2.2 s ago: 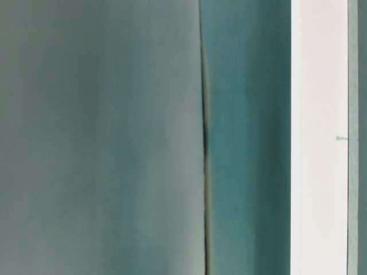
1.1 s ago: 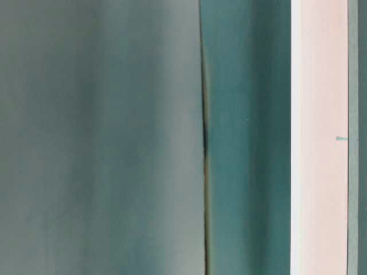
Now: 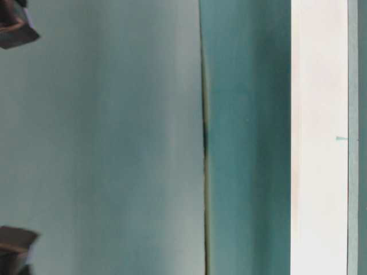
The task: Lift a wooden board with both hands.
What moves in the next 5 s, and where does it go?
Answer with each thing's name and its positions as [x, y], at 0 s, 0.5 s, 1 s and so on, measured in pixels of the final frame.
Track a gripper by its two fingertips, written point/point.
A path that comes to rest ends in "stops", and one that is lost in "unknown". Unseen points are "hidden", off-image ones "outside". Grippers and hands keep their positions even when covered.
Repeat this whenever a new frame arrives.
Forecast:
pale wooden board: [319, 138] [319, 138] [319, 138] [319, 138] [310, 141] [298, 144] [187, 147] [89, 143] [22, 142] hidden hidden

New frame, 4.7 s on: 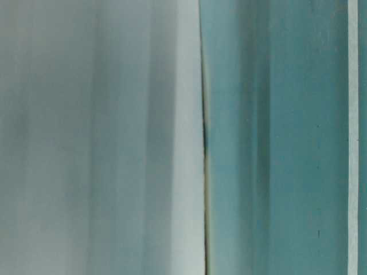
pale wooden board: hidden hidden hidden [122, 129] [218, 133] [291, 139] [307, 138] [316, 138] stops

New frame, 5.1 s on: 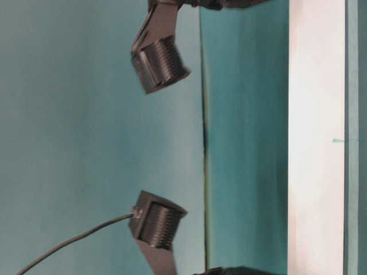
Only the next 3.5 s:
right gripper: outside [308, 2]/[308, 0] [231, 5]/[231, 0] outside outside outside outside outside

